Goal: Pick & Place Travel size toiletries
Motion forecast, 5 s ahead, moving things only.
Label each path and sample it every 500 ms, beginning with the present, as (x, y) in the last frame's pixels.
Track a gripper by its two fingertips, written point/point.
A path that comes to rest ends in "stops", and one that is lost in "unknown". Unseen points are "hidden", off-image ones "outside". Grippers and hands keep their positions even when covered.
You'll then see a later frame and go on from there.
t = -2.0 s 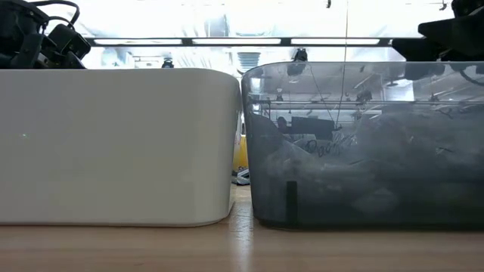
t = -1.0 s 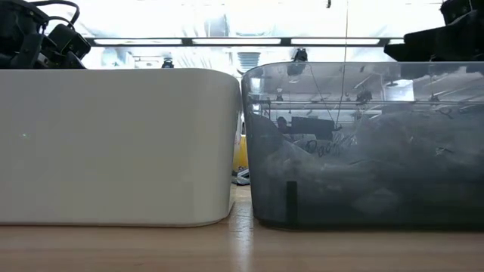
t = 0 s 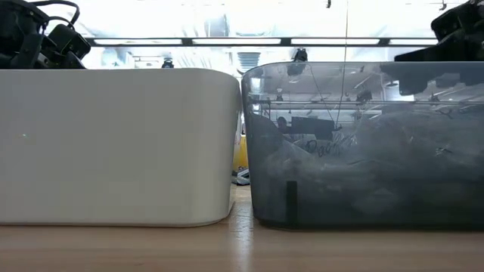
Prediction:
robot's left gripper: (128, 98)/(122, 92) (128, 98)/(122, 92) (128, 98)/(122, 92) (130, 93)/(123, 87) (133, 76)/(127, 68) (133, 79)/(127, 72) (141, 73)/(139, 69) (158, 106)/(160, 107) (162, 128)/(166, 133) (155, 155)/(161, 161) (150, 171)/(155, 177)
robot's right gripper: (394, 61)/(382, 68) (391, 68)/(382, 76) (389, 69)/(383, 75) (387, 71)/(385, 73) (387, 71)/(385, 73) (389, 69)/(383, 75) stops

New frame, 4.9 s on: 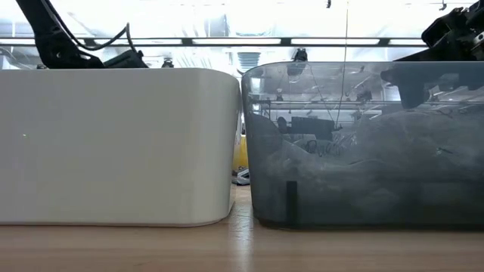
robot's left gripper: (151, 169)/(156, 175) (152, 172)/(154, 174) (154, 170)/(155, 171) (165, 139)/(167, 139) (172, 111)/(173, 110) (179, 93)/(179, 92) (141, 54)/(136, 55) (140, 71)/(135, 71) (159, 95)/(151, 97) (160, 109)/(150, 111) (165, 109)/(149, 113)

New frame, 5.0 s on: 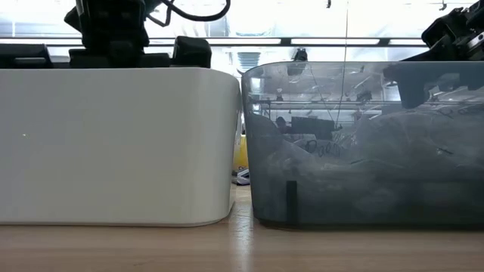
robot's left gripper: (165, 109)/(149, 113) (177, 101)/(144, 109) (190, 80)/(169, 85) (202, 98)/(187, 100) (201, 119)/(195, 120) (211, 116)/(210, 117) (221, 116)/(220, 118) (239, 148)/(235, 153) (233, 160)/(230, 165) (241, 164)/(240, 168) (239, 171)/(237, 172)

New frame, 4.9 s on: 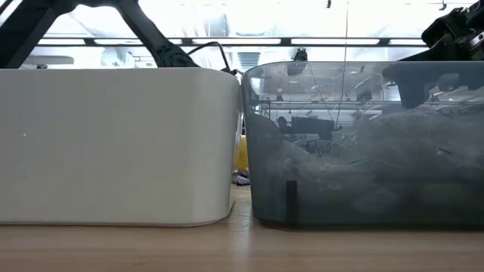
blue razor with clear cap: hidden hidden hidden hidden hidden hidden (188, 58) (156, 39) (156, 55) (163, 74) hidden
robot's left gripper: (239, 172)/(237, 174) (238, 170)/(237, 170) (237, 168)/(237, 169) (237, 144)/(236, 144) (218, 107)/(218, 107) (206, 77)/(206, 76) (194, 43)/(192, 42) (170, 4)/(165, 2) (173, 31)/(167, 29) (177, 56)/(170, 55) (184, 55)/(173, 53)

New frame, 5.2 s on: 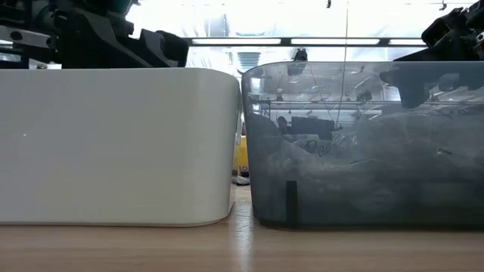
robot's left gripper: (190, 55)/(173, 51) (177, 41)/(158, 36) (146, 38)/(128, 34) (115, 79)/(97, 79) (110, 108)/(95, 110) (121, 126)/(109, 128) (103, 152)/(87, 157) (103, 167)/(86, 171) (102, 176)/(85, 180) (93, 179)/(87, 180) (107, 158)/(102, 159)

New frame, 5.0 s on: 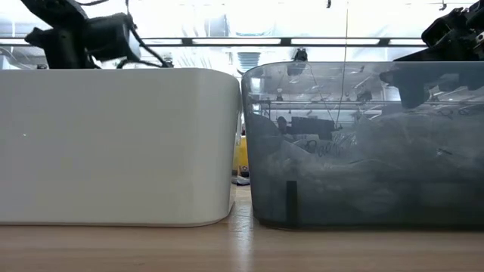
dark blue razor: hidden hidden (164, 63) (181, 23) hidden hidden hidden (144, 3) (158, 34) (165, 50) (167, 55)
robot's left gripper: (107, 158)/(102, 159) (131, 115)/(128, 116) (167, 53)/(166, 53) (183, 10)/(182, 9) outside outside outside outside (170, 13)/(163, 11) (175, 47)/(169, 46) (179, 51)/(173, 50)

